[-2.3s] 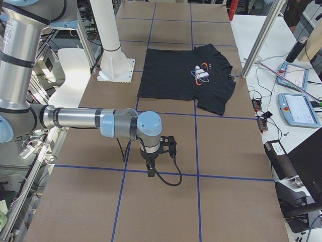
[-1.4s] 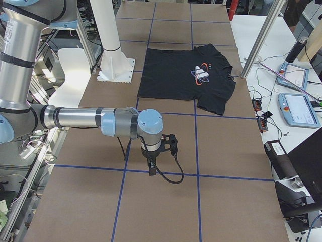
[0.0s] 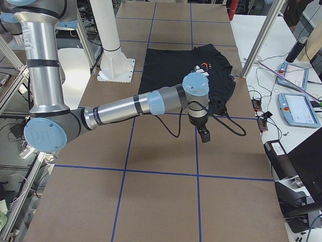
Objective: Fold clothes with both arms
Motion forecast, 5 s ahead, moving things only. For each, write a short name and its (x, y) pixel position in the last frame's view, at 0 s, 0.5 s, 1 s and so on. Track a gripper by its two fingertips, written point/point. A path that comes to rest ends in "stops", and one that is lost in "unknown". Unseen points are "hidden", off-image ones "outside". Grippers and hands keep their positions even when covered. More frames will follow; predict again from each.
robot's left gripper: outside outside outside/(196, 1) stops
robot's right gripper: (195, 126)/(203, 141) (204, 107)/(213, 120) (216, 97)/(221, 109) (220, 101)/(224, 112) (219, 105)/(223, 115) (220, 110)/(224, 118) (221, 112)/(223, 115) (223, 109)/(223, 109) (222, 93)/(222, 93) (219, 77)/(219, 77) (215, 72)/(215, 72)

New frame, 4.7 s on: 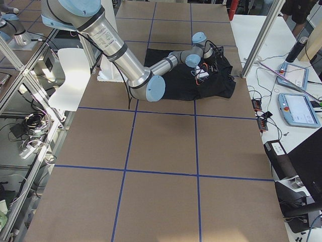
robot's left gripper: outside/(195, 1) outside/(195, 1) outside/(195, 2) (204, 0)/(199, 5) (209, 16)/(206, 21) (213, 32)/(211, 37) (212, 39)/(211, 45) (212, 42)/(212, 46) (211, 45)/(211, 47) (211, 46)/(211, 46) (212, 44)/(212, 44)
robot's right gripper: (217, 73)/(217, 73) (215, 73)/(215, 73) (216, 71)/(215, 74) (216, 71)/(217, 80) (210, 81)/(213, 92) (205, 97)/(210, 108) (203, 102)/(209, 114) stops

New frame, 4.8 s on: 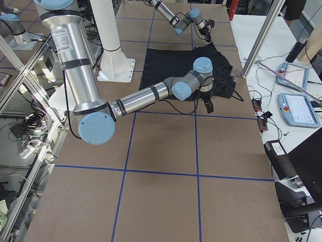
robot's left gripper: (212, 45)/(212, 45) (213, 43)/(213, 43) (210, 49)/(210, 49) (209, 58)/(209, 58) (211, 59)/(211, 59) (209, 54)/(209, 58) (199, 43)/(197, 48) (187, 38)/(184, 42) (170, 40)/(167, 43) (156, 43)/(154, 47) (152, 45)/(149, 49)
robot's right gripper: (204, 101)/(209, 112) (204, 101)/(209, 113) (204, 101)/(209, 113) (204, 101)/(209, 112) (204, 100)/(209, 112) (204, 98)/(209, 110) (197, 87)/(199, 99) (179, 81)/(180, 93) (162, 80)/(161, 91) (150, 80)/(149, 90) (148, 77)/(147, 88)

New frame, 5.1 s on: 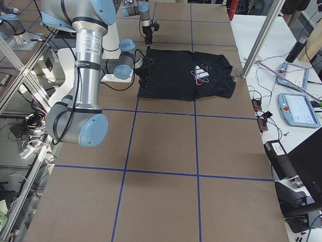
robot's right gripper: (148, 77)/(147, 88) (148, 77)/(147, 88) (148, 77)/(147, 88) (148, 77)/(147, 88) (148, 77)/(147, 88) (148, 77)/(147, 88) (147, 81)/(145, 91) (142, 87)/(139, 97) (140, 90)/(138, 98) (139, 92)/(138, 98) (139, 93)/(138, 97)

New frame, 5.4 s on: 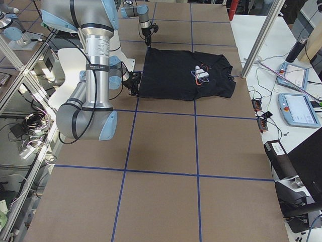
black printed T-shirt: (186, 75) (186, 75) (184, 74) (179, 71) (173, 70) (167, 70) (168, 72) (175, 74) (177, 75) stops
robot's left gripper: (150, 50)/(150, 50) (150, 50)/(150, 50) (150, 48)/(150, 48) (147, 37)/(147, 37) (138, 27)/(138, 27) (138, 26)/(138, 26) (164, 34)/(164, 34) (181, 31)/(181, 31) (191, 36)/(191, 36) (198, 43)/(198, 43) (202, 51)/(202, 51)
robot's right gripper: (139, 94)/(139, 97) (139, 97)/(138, 98) (139, 92)/(139, 93) (136, 80)/(136, 81) (116, 63)/(116, 64) (122, 64)/(121, 64) (145, 73)/(145, 74) (163, 74)/(163, 75) (177, 75)/(177, 76) (188, 80)/(188, 80) (191, 89)/(191, 89)

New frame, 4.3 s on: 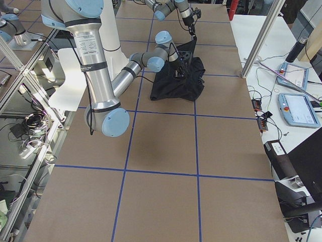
robot's left gripper: (195, 39)/(195, 39) (201, 48)/(201, 48) (203, 51)/(203, 52) (203, 51)/(203, 51) (204, 50)/(204, 51) (206, 48)/(205, 51) (203, 42)/(199, 47) (192, 38)/(188, 42) (178, 45)/(174, 48) (172, 49)/(169, 52) (172, 51)/(169, 53)
robot's right gripper: (184, 77)/(184, 78) (191, 84)/(190, 84) (192, 92)/(192, 92) (192, 94)/(192, 94) (193, 96)/(193, 96) (194, 97)/(193, 100) (195, 89)/(194, 98) (194, 85)/(193, 94) stops

